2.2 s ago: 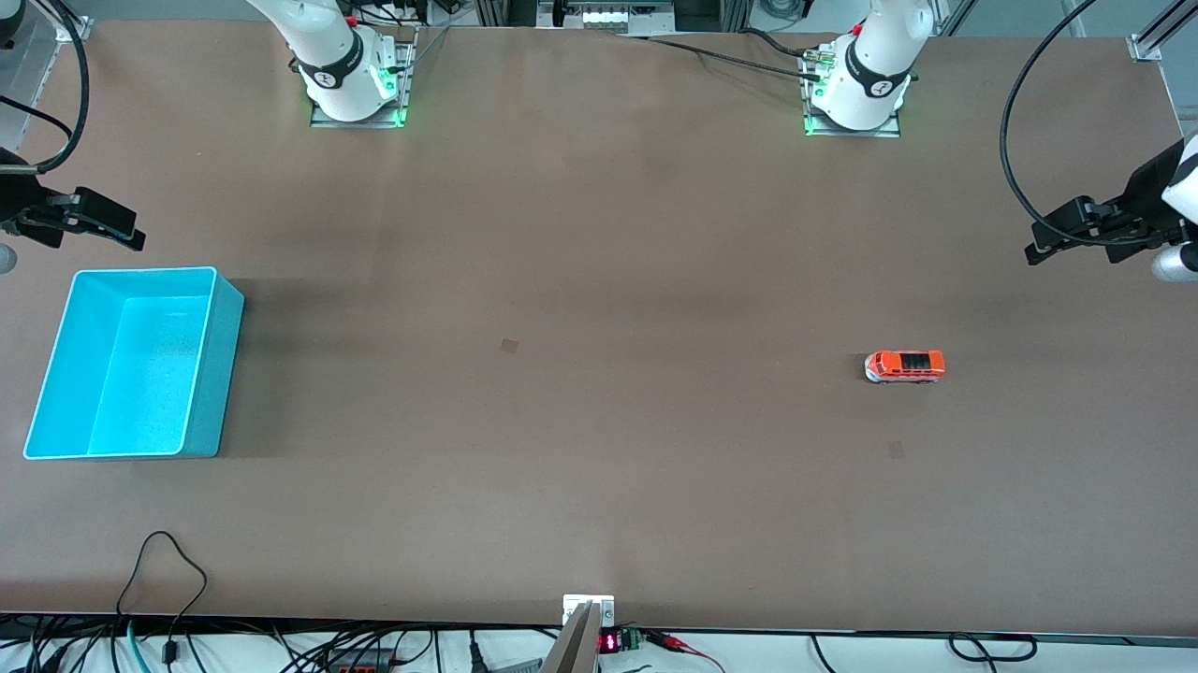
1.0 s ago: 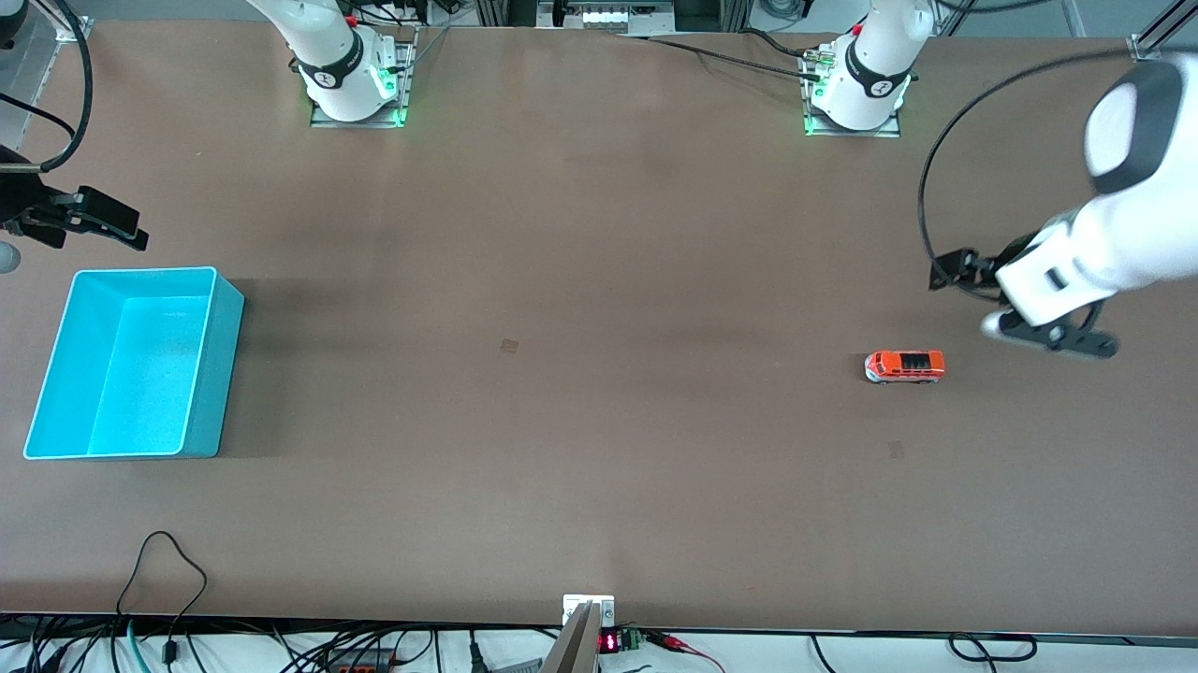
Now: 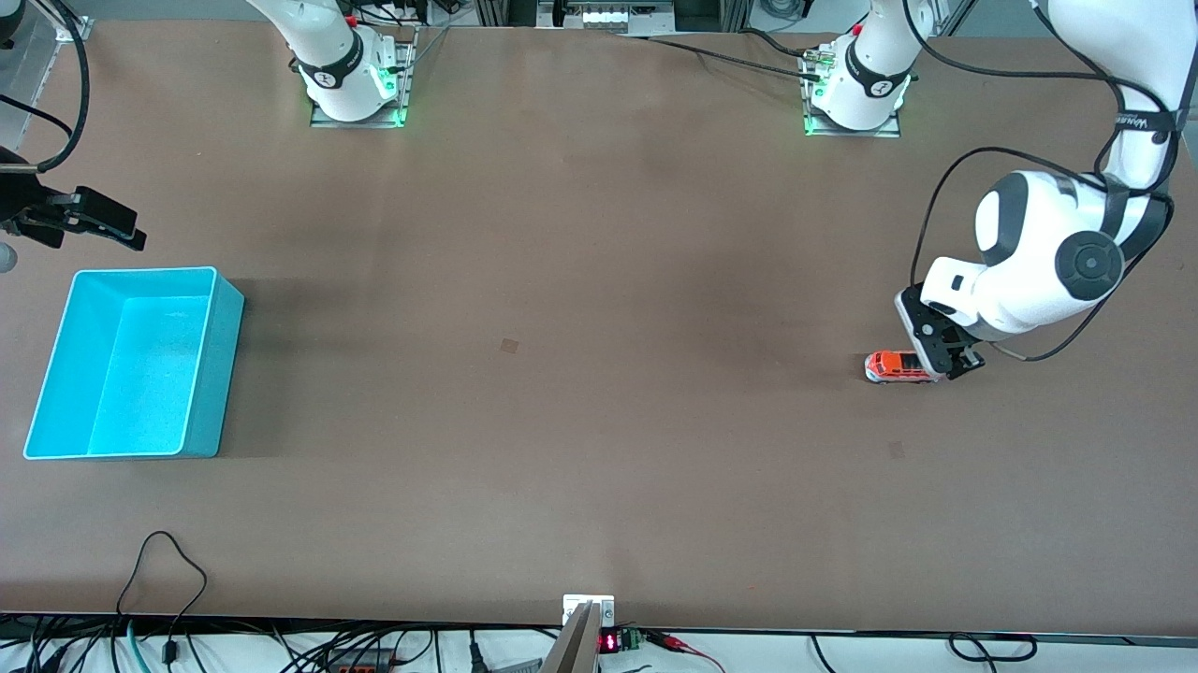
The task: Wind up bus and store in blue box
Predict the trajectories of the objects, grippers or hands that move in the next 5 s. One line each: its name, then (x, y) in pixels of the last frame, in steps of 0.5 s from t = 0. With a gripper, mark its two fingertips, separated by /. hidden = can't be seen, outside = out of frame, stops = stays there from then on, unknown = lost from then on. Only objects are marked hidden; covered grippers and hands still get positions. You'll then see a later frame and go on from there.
orange toy bus: (904, 366) (904, 366) (904, 366) (904, 366) (903, 366) (902, 365) (901, 363) (903, 362) (917, 359) (951, 355) (991, 346)
robot's left gripper: (905, 313)/(927, 362) (924, 321)/(935, 370) (919, 333)/(930, 382) (909, 334)/(920, 382) (901, 329)/(910, 376) (898, 340)/(906, 376) (899, 346)/(904, 372) (900, 346)/(904, 372) (911, 346)/(914, 372) (950, 343)/(953, 369) (992, 334)/(997, 359)

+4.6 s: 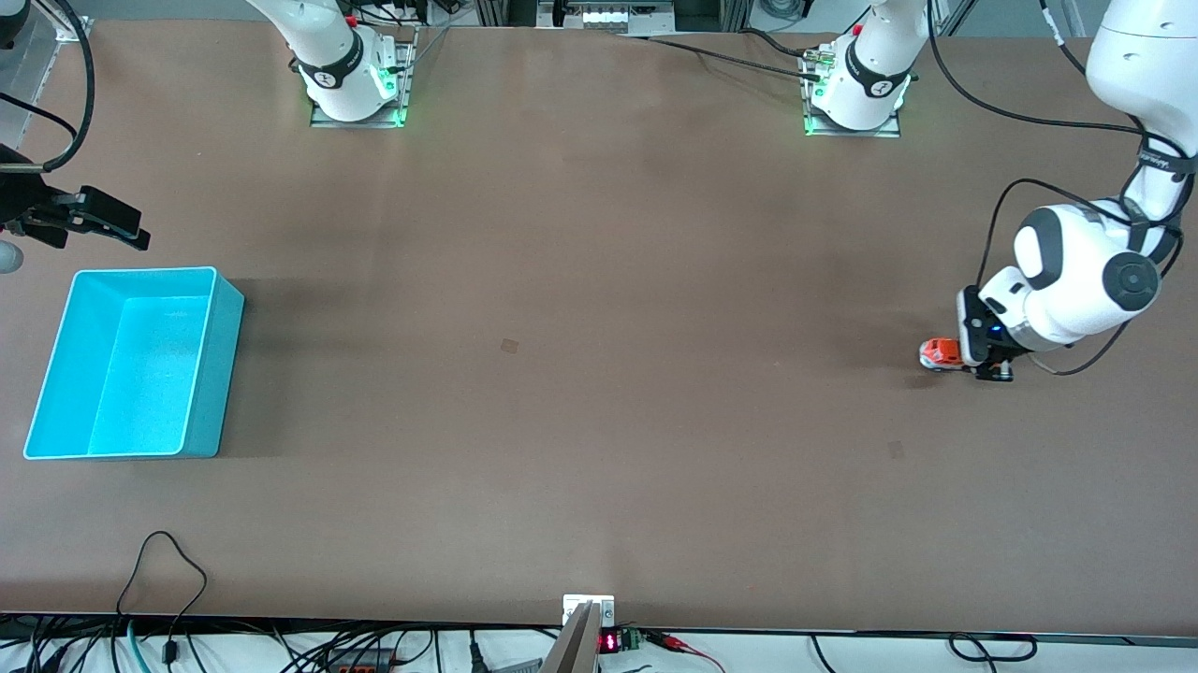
orange toy bus: (958, 353) (999, 344) (987, 344) (856, 350) (724, 356) (578, 363) (394, 372) (284, 379) (264, 380) stops
robot's left gripper: (959, 342)/(962, 368) (997, 332)/(1002, 358) (1019, 313)/(1025, 363) (1005, 313)/(1006, 364) (957, 320)/(960, 371) (928, 334)/(957, 381) (941, 364)/(994, 395) (967, 376)/(1026, 400) (1029, 381)/(1100, 390) (1056, 324)/(1126, 316) (1050, 300)/(1120, 294)
robot's right gripper: (67, 241)/(142, 243) (67, 241)/(142, 243) (66, 241)/(142, 243) (67, 241)/(142, 243) (67, 241)/(142, 243) (67, 241)/(143, 243) (87, 247)/(161, 248) (132, 250)/(205, 245) (151, 263)/(220, 250) (189, 309)/(236, 269) (217, 356)/(240, 304)

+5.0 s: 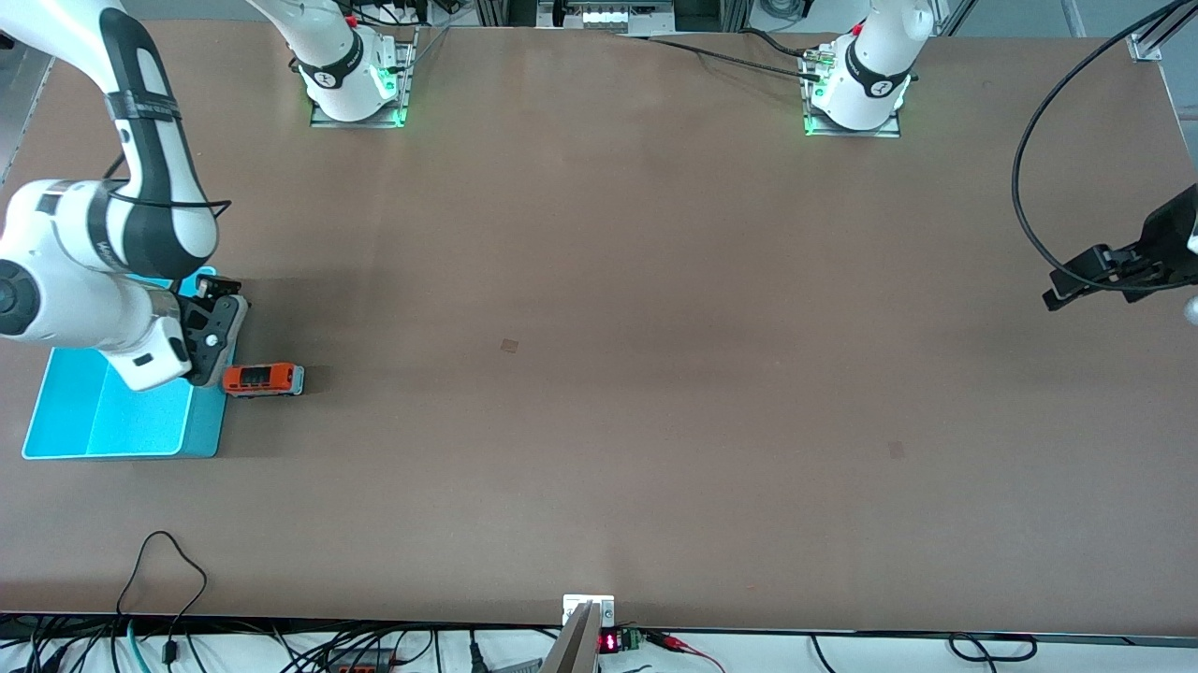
orange toy bus: (264, 380) (264, 380) (264, 380) (264, 380) (264, 381) (267, 388) (200, 373) (117, 353) (125, 344) (147, 344) (149, 348)
robot's right gripper: (220, 358)/(242, 307) (238, 385)/(258, 336) (244, 396)/(256, 347) (254, 401)/(262, 353) (262, 412)/(270, 367) (266, 407)/(272, 381) (243, 391)/(259, 363) (103, 365)/(133, 349) (116, 348)/(146, 348) (145, 345)/(172, 348) (136, 352)/(165, 354)

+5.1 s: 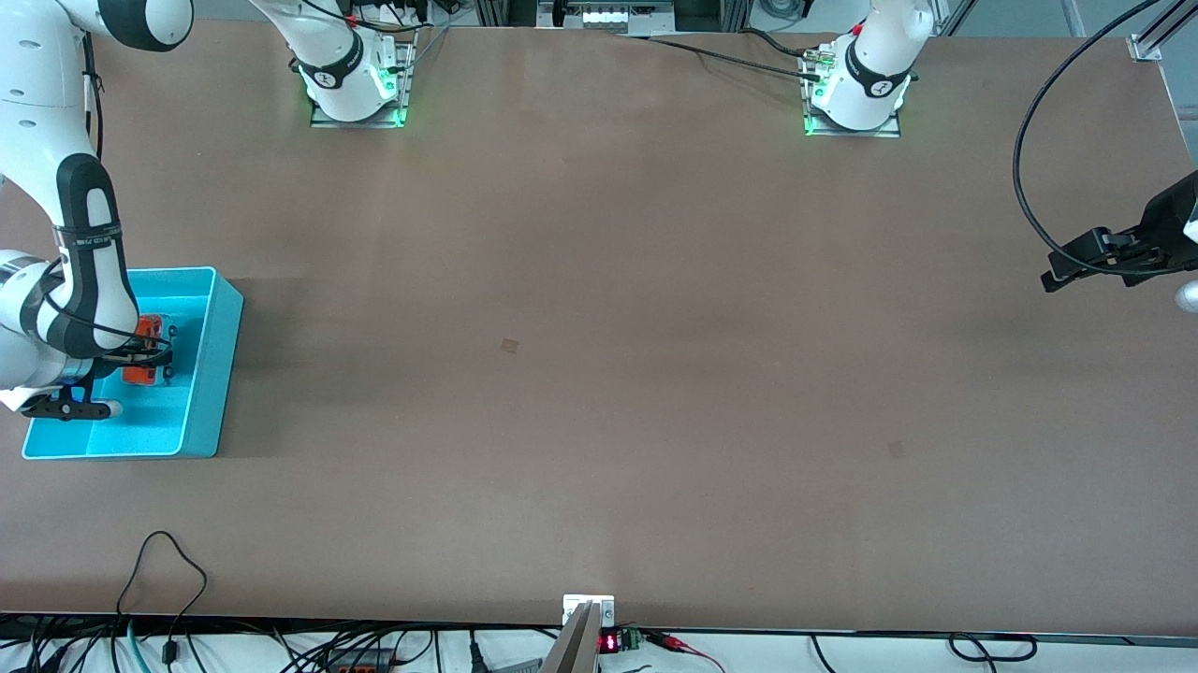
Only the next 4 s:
robot's left gripper: (1047, 284)/(1119, 280) (1047, 284)/(1119, 280) (1047, 284)/(1118, 280) (1047, 284)/(1118, 280) (1044, 284)/(1115, 281) (1020, 281)/(1093, 282) stops
robot's right gripper: (136, 354)/(166, 355) (120, 357)/(171, 358) (79, 360)/(137, 359) (42, 293)/(114, 282) (45, 232)/(121, 215) (109, 217)/(177, 205) (122, 232)/(191, 220) (110, 252)/(182, 238) (107, 251)/(180, 248)

